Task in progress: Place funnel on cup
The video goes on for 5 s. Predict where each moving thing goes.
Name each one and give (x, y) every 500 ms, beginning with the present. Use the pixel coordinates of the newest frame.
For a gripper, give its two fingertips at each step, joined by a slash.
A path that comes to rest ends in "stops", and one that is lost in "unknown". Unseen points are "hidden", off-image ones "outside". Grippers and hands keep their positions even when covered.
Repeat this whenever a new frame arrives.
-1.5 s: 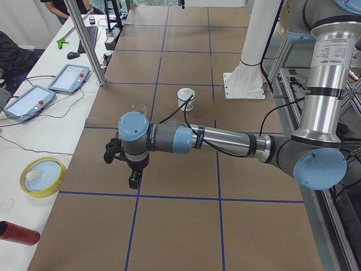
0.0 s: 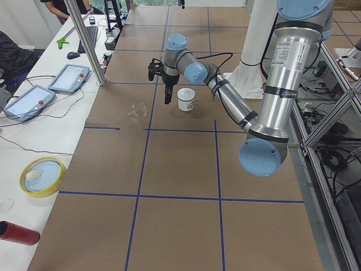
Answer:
white round lid: (186, 94) (186, 94) (186, 94) (186, 94) (186, 94) (186, 94) (184, 92) (178, 89) (173, 86) (174, 97) (175, 108)
robot's left gripper: (167, 104)/(168, 91) (173, 98)/(174, 87) (183, 96)/(183, 85) (189, 95)/(188, 86) (188, 95)/(187, 87) (186, 95)/(185, 87) (186, 95)/(185, 88) (186, 92)/(185, 88) (172, 84)/(172, 80) (169, 99)/(169, 95) (172, 110)/(171, 105)

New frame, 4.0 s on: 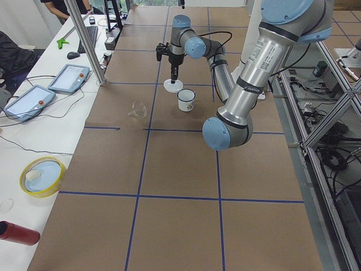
white round lid: (173, 85) (174, 96) (175, 106) (176, 116) (176, 119) stops
robot's left gripper: (173, 84)/(173, 80) (169, 97)/(169, 93) (171, 109)/(171, 104) (176, 116)/(175, 112) (176, 120)/(175, 112) (170, 112)/(169, 99) (156, 102)/(149, 89) (147, 104)/(136, 94) (145, 108)/(134, 99) (140, 111)/(130, 102) (134, 106)/(133, 105)

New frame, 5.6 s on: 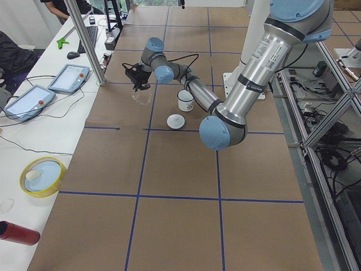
clear funnel: (142, 97) (160, 89) (178, 82) (187, 82) (190, 87) (188, 91) stops
robot's left gripper: (137, 91)/(136, 90) (153, 80)/(152, 79) (175, 76)/(174, 75) (185, 80)/(184, 79) (188, 84)/(187, 83) (189, 87)/(186, 84) (186, 86)/(182, 79) (171, 83)/(168, 75) (149, 99)/(149, 89) (131, 145)/(139, 131) (141, 189)/(149, 170)

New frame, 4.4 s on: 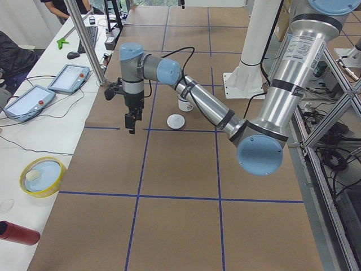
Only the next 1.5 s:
robot's left gripper: (133, 133)/(140, 121) (138, 182)/(146, 164) (146, 199)/(154, 180) (151, 199)/(157, 179)

